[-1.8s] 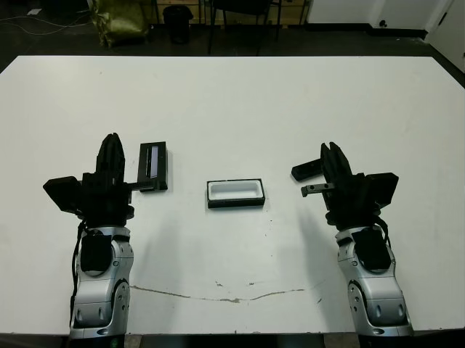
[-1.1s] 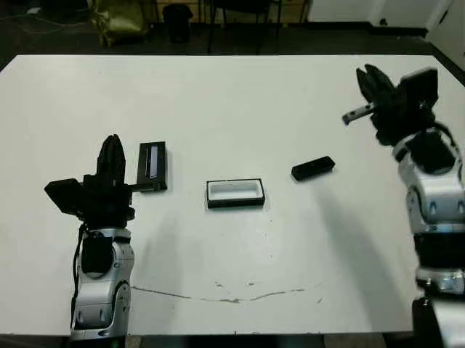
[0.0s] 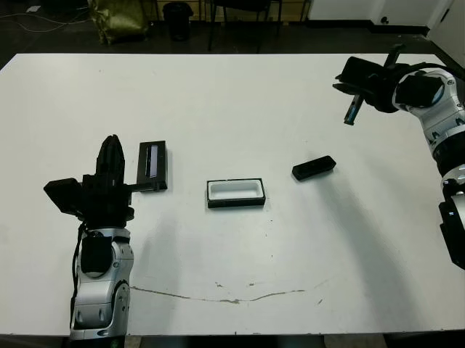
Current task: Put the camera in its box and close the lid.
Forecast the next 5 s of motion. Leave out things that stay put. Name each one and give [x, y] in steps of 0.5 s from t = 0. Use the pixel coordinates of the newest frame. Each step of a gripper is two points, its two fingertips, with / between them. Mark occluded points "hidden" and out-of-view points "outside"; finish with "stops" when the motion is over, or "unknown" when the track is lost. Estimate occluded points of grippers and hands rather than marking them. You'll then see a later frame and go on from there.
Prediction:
small black pocket camera: [313, 168] [313, 168] [313, 168] [313, 168] [313, 169] [314, 170] [314, 173] [313, 177] [312, 180] [310, 183] [308, 186]
right gripper: [333, 86]/[336, 78] [327, 109]/[330, 101] [324, 130]/[327, 123] [321, 152]/[324, 146] [321, 154]/[324, 148] [325, 157]/[327, 151] [326, 162]/[328, 157] [321, 169]/[322, 163] [320, 174]/[321, 169] [318, 179]/[319, 173] [318, 184]/[316, 179]

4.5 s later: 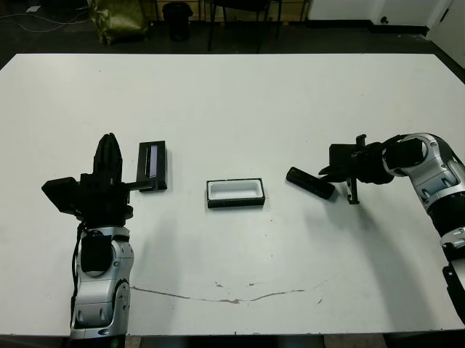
small black pocket camera: [310, 183] [307, 186] [305, 188] [304, 189] [304, 189] [304, 189] [304, 189] [304, 189] [304, 189] [301, 185] [303, 178]
right gripper: [318, 179]/[319, 173] [318, 185]/[316, 179] [320, 183]/[319, 176] [318, 181]/[319, 174] [315, 180]/[318, 174] [311, 178]/[317, 173] [301, 193]/[328, 173] [289, 200]/[330, 177] [296, 195]/[320, 180] [295, 188]/[312, 176] [297, 181]/[312, 170]

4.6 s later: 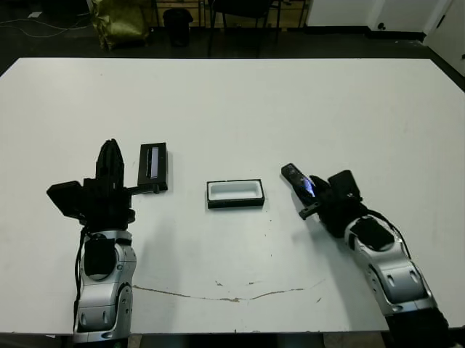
small black pocket camera: [301, 184] [303, 176] [306, 168] [293, 166] [269, 170] [246, 173] [242, 175] [241, 178] [237, 182] [234, 187] [234, 189]
right gripper: [294, 187]/[311, 175] [298, 180]/[312, 169] [301, 173]/[314, 162] [290, 173]/[300, 160] [269, 176]/[275, 161] [248, 180]/[250, 162] [243, 182]/[244, 163] [243, 185]/[243, 166] [239, 189]/[238, 170] [238, 194]/[235, 175] [238, 196]/[235, 178]

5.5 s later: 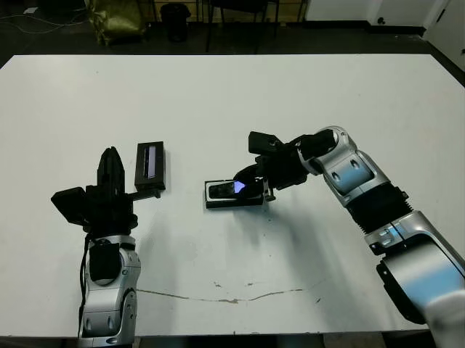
left gripper: [108, 149]/[114, 147] [108, 149]/[114, 148] [108, 149]/[113, 148] [108, 149]/[113, 147] [108, 149]/[114, 148] [108, 149]/[114, 148] [108, 149]/[114, 148] [108, 149]/[113, 147] [111, 150]/[118, 149] [115, 152]/[123, 151] [118, 152]/[135, 152]
right gripper: [236, 196]/[233, 178] [233, 193]/[232, 171] [232, 175]/[232, 159] [242, 126]/[245, 119] [241, 159]/[244, 152] [242, 175]/[245, 168] [247, 167]/[250, 160] [252, 159]/[256, 152] [270, 160]/[276, 154] [293, 163]/[298, 159] [309, 166]/[316, 163]

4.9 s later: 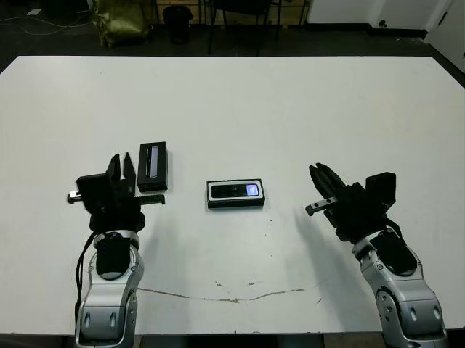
left gripper: [118, 154]/[127, 152] [119, 143]/[164, 151] [123, 141]/[181, 146] [124, 144]/[180, 147] [122, 146]/[177, 154] [126, 158]/[179, 161] [131, 163]/[182, 162] [127, 164]/[178, 168] [127, 167]/[177, 171] stops
right gripper: [310, 166]/[317, 163] [305, 167]/[312, 164] [302, 168]/[309, 165] [299, 169]/[306, 166] [296, 171]/[302, 168] stops

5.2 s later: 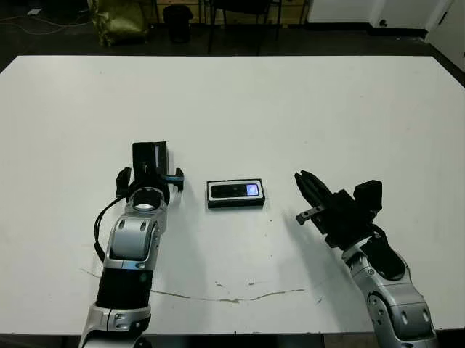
black box lid: [153, 166] [153, 166] [156, 143] [159, 120] [162, 96] [189, 122] [216, 147] [238, 170] [242, 181] [240, 184] [239, 185]
left gripper: [129, 169]/[179, 170] [134, 170]/[178, 169] [134, 144]/[178, 148] [135, 118]/[178, 127] [135, 92]/[178, 107] [169, 112]/[198, 132] [202, 131]/[218, 158] [230, 150]/[235, 182] [234, 161]/[238, 193] [232, 163]/[236, 196] [232, 165]/[235, 197]
right gripper: [296, 173]/[302, 171] [296, 175]/[302, 173] [296, 176]/[303, 174] [297, 177]/[304, 174] [298, 178]/[304, 175] [305, 176]/[312, 174] [312, 174]/[319, 172] [318, 172]/[325, 170] stops

